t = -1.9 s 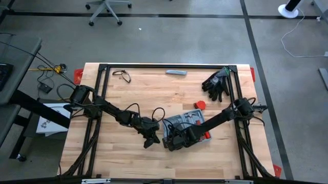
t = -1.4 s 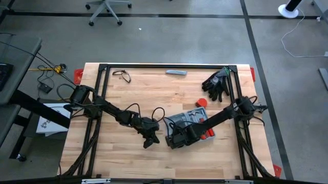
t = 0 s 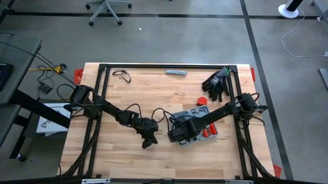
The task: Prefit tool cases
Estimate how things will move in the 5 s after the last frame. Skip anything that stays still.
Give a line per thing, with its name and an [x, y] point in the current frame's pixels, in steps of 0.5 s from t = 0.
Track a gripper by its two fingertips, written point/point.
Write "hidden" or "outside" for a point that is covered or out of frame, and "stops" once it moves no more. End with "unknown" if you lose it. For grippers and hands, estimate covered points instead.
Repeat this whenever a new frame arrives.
robot's right gripper: [177, 133]/[181, 131] [179, 130]/[183, 129] [180, 128]/[180, 128] [179, 128]/[179, 128] [177, 124]/[177, 124] [177, 125]/[177, 125] [177, 127]/[177, 127] [178, 131]/[178, 131] [180, 136]/[180, 136] [184, 140]/[184, 140] [183, 141]/[183, 141]

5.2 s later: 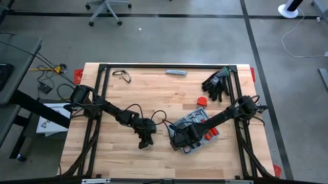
robot's left gripper: [153, 144]/[153, 144] [153, 144]/[153, 144] [153, 144]/[153, 144] [152, 143]/[152, 143] [149, 140]/[149, 140] [149, 139]/[149, 139] [149, 139]/[149, 139] [150, 138]/[150, 138] [150, 138]/[150, 138] [151, 135]/[151, 135] [160, 133]/[160, 133]
robot's right gripper: [183, 141]/[183, 141] [182, 143]/[182, 143] [177, 140]/[177, 140] [162, 137]/[162, 137] [158, 137]/[158, 137] [157, 139]/[157, 139] [159, 136]/[159, 136] [158, 140]/[158, 140] [158, 140]/[158, 140] [163, 137]/[163, 137] [205, 124]/[205, 124]

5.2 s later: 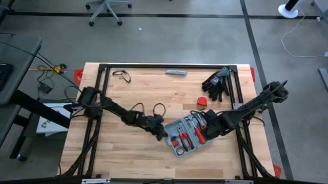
open gray tool case with red tools: [189, 134] [183, 133] [180, 123] [181, 124] [180, 124] [176, 125] [175, 128] stops
robot's left gripper: [169, 135]/[169, 135] [169, 130]/[169, 130] [173, 111]/[173, 111] [173, 125]/[173, 125] [162, 134]/[162, 134] [156, 119]/[156, 119] [158, 115]/[158, 115] [164, 99]/[165, 100] [171, 99]/[172, 102] [174, 107]/[174, 110] [174, 105]/[175, 106]
robot's right gripper: [211, 125]/[211, 125] [207, 139]/[207, 139] [183, 143]/[183, 143] [188, 119]/[188, 119] [195, 106]/[195, 106] [194, 123]/[194, 123] [191, 131]/[191, 131] [192, 128]/[192, 128] [190, 124]/[190, 124] stops

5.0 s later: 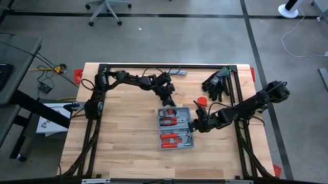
open gray tool case with red tools: [175, 128] [176, 129] [175, 127] [172, 125] [169, 124] [168, 123] stops
robot's left gripper: [175, 105]/[175, 106] [173, 107]/[173, 108] [174, 105]/[174, 105] [174, 117]/[174, 117] [169, 105]/[169, 105] [166, 99]/[166, 101] [167, 95]/[169, 99] [168, 102]/[168, 106] [169, 108]/[168, 112] stops
robot's right gripper: [190, 124]/[190, 124] [192, 123]/[192, 123] [192, 122]/[192, 122] [192, 118]/[192, 118] [195, 113]/[195, 113] [200, 106]/[200, 106] [198, 102]/[202, 101] [199, 103]/[205, 98] [203, 105]/[208, 98] [201, 99]/[206, 93] [198, 98]/[204, 92]

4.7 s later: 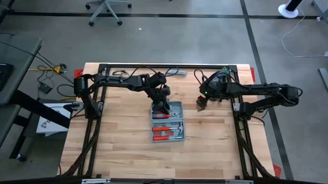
red tape measure: [202, 102] [202, 102] [202, 102] [202, 102] [202, 102] [202, 102] [202, 102] [202, 102] [202, 102] [201, 102] [195, 105]
robot's left gripper: [169, 109]/[169, 113] [169, 109]/[169, 113] [170, 106]/[170, 111] [171, 101]/[171, 108] [171, 97]/[172, 104] [171, 97]/[173, 103] [170, 98]/[172, 104] [170, 98]/[172, 104] [169, 98]/[170, 105] [155, 105]/[156, 111] [146, 106]/[148, 112]
robot's right gripper: [199, 98]/[204, 92] [198, 99]/[203, 94] [195, 100]/[203, 92] [195, 100]/[203, 93] [196, 100]/[204, 93] [197, 101]/[205, 94] [201, 105]/[208, 97] [201, 106]/[205, 96] [199, 107]/[204, 98] [200, 105]/[205, 101] [191, 106]/[197, 104]

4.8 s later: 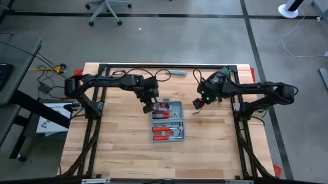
open gray tool case with red tools: [168, 122] [168, 122] [182, 123] [182, 124] [182, 124] [186, 124] [192, 124] [195, 123] stops
red tape measure: [199, 103] [188, 108] [187, 106] [189, 109] [192, 111] [196, 110] [201, 111] [206, 112] [207, 113] stops
robot's left gripper: [152, 103]/[153, 109] [145, 117]/[146, 123] [165, 121]/[167, 126] [165, 122]/[167, 127] [166, 123]/[168, 128] [173, 123]/[174, 127] [177, 122]/[178, 127] [182, 115]/[182, 122] [179, 111]/[179, 117] stops
robot's right gripper: [196, 104]/[201, 101] [185, 108]/[190, 107] [182, 105]/[188, 104] [186, 108]/[193, 108] [190, 110]/[197, 110] [192, 109]/[199, 110] [198, 110]/[206, 111] [202, 110]/[210, 110] [200, 111]/[212, 111] [201, 107]/[213, 107] [203, 106]/[207, 106]

